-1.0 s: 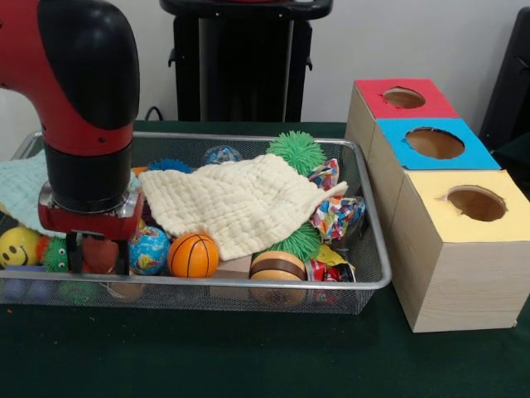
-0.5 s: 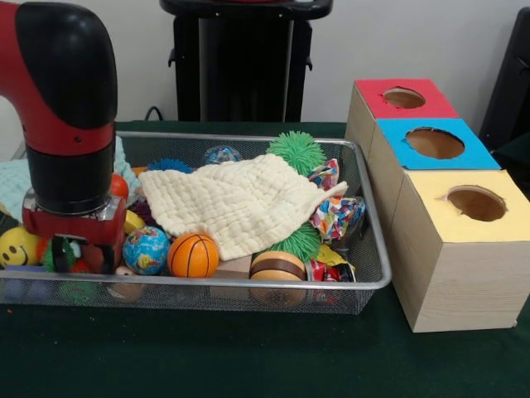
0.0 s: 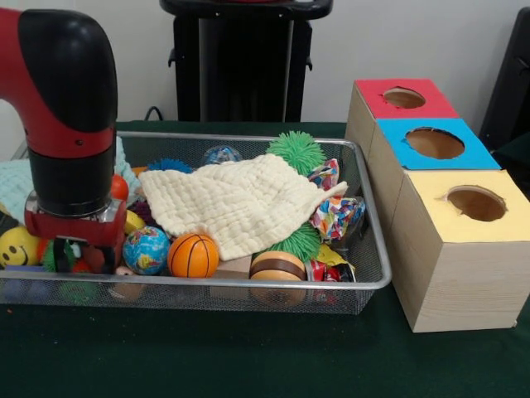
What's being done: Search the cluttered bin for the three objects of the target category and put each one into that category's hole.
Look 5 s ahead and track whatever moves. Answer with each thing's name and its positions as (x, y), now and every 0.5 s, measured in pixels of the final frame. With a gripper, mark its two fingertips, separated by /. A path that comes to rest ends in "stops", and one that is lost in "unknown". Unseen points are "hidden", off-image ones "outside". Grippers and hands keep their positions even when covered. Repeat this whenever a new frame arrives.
small tan plush animal: (126, 283) (126, 283) (127, 283) (128, 284) (128, 286) (126, 286) (120, 285) (114, 283) (117, 285) (107, 268) (80, 221)
blue globe ball: (147, 250) (147, 250) (147, 251) (147, 253) (147, 255) (141, 256) (137, 253) (141, 247) (143, 248) (143, 240) (136, 248)
orange toy basketball: (193, 257) (193, 257) (194, 257) (199, 256) (205, 256) (198, 256) (192, 255) (190, 254) stops
brown toy football: (103, 244) (103, 244) (102, 244) (102, 246) (101, 247) (96, 247) (89, 244) (88, 239) (89, 238) (82, 229) (79, 225)
gripper: (98, 289)/(64, 285) (122, 267)/(88, 265) (147, 268)/(113, 266) (161, 280)/(129, 278) (161, 279)/(128, 277) (150, 283)/(118, 280) (136, 293)/(103, 289) (121, 307)/(100, 305) (117, 307)/(117, 307) (110, 296)/(109, 296) (72, 253)/(71, 253)

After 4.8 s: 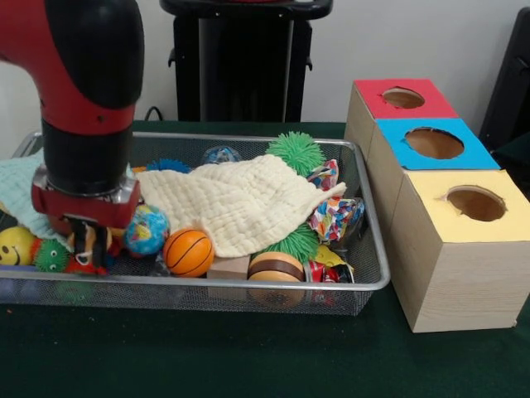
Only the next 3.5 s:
small tan plush animal: (93, 243) (60, 189) (113, 133) (201, 107) (254, 95) (293, 88) (329, 77) (330, 70)
blue globe ball: (145, 231) (123, 274) stops
brown toy football: (71, 217) (89, 236) stops
gripper: (89, 272)/(89, 271) (46, 220)/(45, 220) (95, 167)/(93, 167) (201, 133)/(200, 133) (244, 124)/(243, 124) (271, 114)/(270, 114) (308, 96)/(307, 96) (307, 87)/(307, 87)

